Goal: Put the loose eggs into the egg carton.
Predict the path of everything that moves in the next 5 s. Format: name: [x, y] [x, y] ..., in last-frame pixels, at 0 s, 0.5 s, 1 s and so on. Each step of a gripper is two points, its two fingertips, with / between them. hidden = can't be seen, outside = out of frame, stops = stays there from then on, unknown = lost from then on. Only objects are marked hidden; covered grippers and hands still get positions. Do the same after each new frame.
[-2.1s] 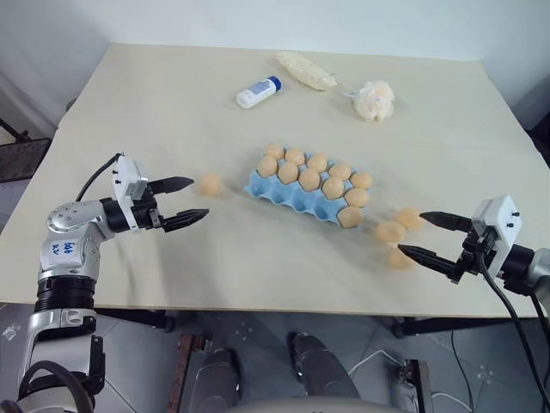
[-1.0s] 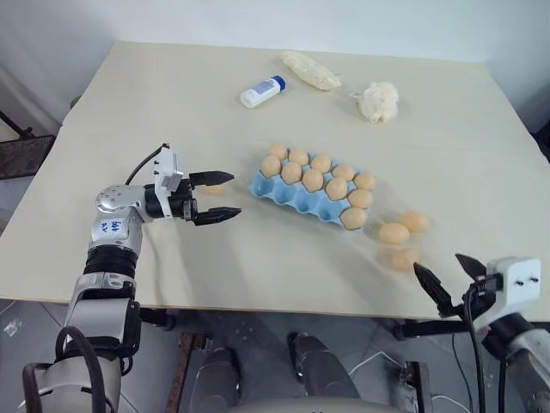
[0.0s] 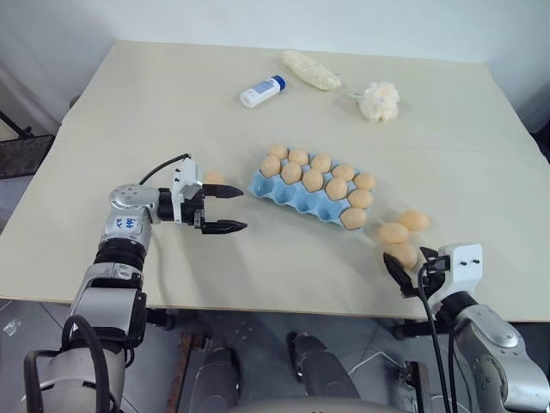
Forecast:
brown egg: [401, 256] [412, 247] [368, 185] [329, 198] [328, 205] [327, 208] [326, 208] [325, 207] stops
brown egg: [394, 233] [392, 229] [395, 238] hidden [396, 243] [395, 242] [394, 242] [393, 242] [393, 241] [391, 237] [352, 187]
left gripper: [244, 193]/[248, 225] [243, 188]/[247, 221] [238, 182]/[244, 216] [237, 177]/[245, 211] [229, 178]/[238, 212] [219, 188]/[228, 222] [209, 202]/[218, 236] [198, 215]/[209, 250] [200, 212]/[211, 247] [199, 209]/[211, 244] [202, 197]/[214, 235]
right gripper: [383, 252]/[419, 247] [392, 244]/[425, 243] [349, 188]/[378, 176] [313, 203]/[337, 187] [314, 205]/[340, 183] [333, 213]/[363, 192] [360, 231]/[393, 215] [387, 248]/[423, 237] [370, 233]/[404, 224] [369, 231]/[389, 224] [330, 186]/[350, 173]

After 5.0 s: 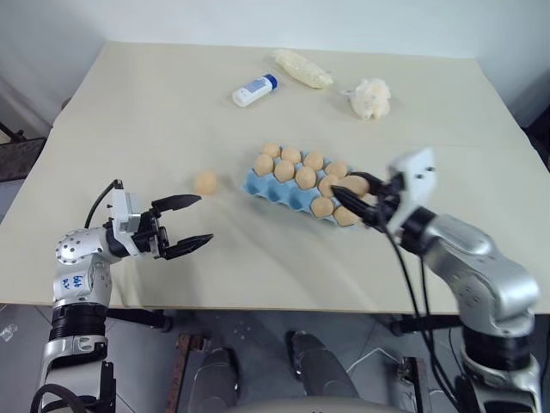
brown egg: [352, 187] [310, 187] [299, 192] [297, 196] stops
brown egg: hidden hidden [406, 216] [406, 216] [408, 218] [410, 219] [410, 218] [415, 217] [413, 216] [415, 194] [343, 163]
left gripper: [202, 197]/[214, 235] [202, 196]/[214, 234] [202, 194]/[214, 232] [203, 193]/[216, 231] [206, 190]/[218, 228] [209, 188]/[220, 226] [212, 189]/[221, 227] [209, 195]/[218, 232] [210, 196]/[219, 233] [209, 195]/[217, 233] [211, 187]/[221, 225]
right gripper: [330, 186]/[350, 173] [291, 188]/[308, 174] [278, 194]/[297, 176] [299, 208]/[326, 184] [370, 229]/[403, 208] [425, 241]/[462, 223] [408, 216]/[445, 205] [384, 206]/[418, 196] [385, 206]/[415, 197] [391, 184]/[408, 177] [316, 158]/[331, 147]

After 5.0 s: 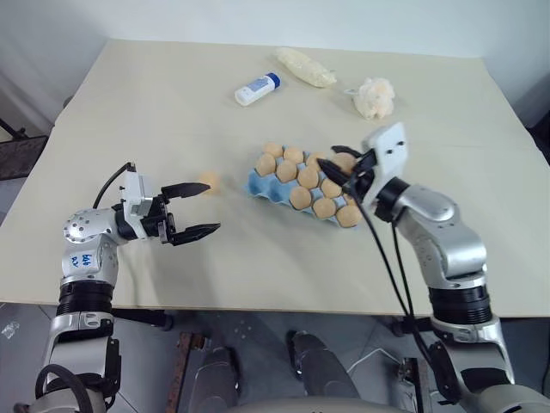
brown egg: [343, 163] [297, 177] [272, 184] [270, 188] [271, 189] [273, 190] [284, 191] stops
brown egg: [208, 182] [203, 183] [198, 184] [200, 184] [201, 184] [204, 185] [214, 183] [212, 183] [214, 177] [231, 160] [259, 165]
left gripper: [211, 187]/[221, 225] [203, 185]/[216, 222] [198, 187]/[213, 224] [187, 180]/[207, 214] [153, 173]/[182, 201] [119, 171]/[159, 187] [168, 150]/[205, 163] [192, 160]/[222, 170] [210, 168]/[232, 176] [228, 149]/[248, 159] [260, 151]/[276, 168]
right gripper: [316, 158]/[331, 147] [272, 173]/[288, 159] [245, 179]/[269, 157] [286, 179]/[311, 150] [365, 223]/[383, 190] [390, 235]/[407, 200] [384, 223]/[402, 188] [384, 223]/[403, 189] [384, 225]/[404, 191] [382, 232]/[402, 197] [376, 238]/[398, 204]

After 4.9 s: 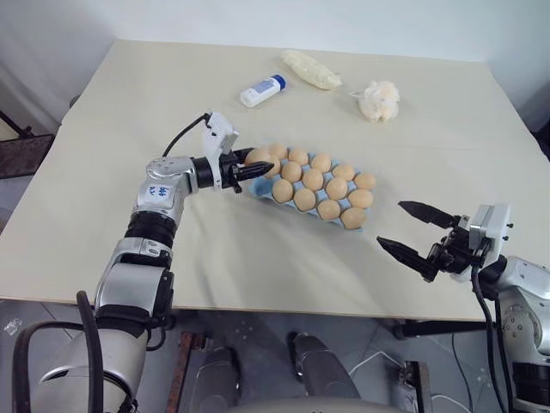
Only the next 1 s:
brown egg: [258, 161] [264, 179] [262, 183]
left gripper: [257, 149]/[274, 164] [272, 160]/[284, 182] [260, 146]/[276, 176]

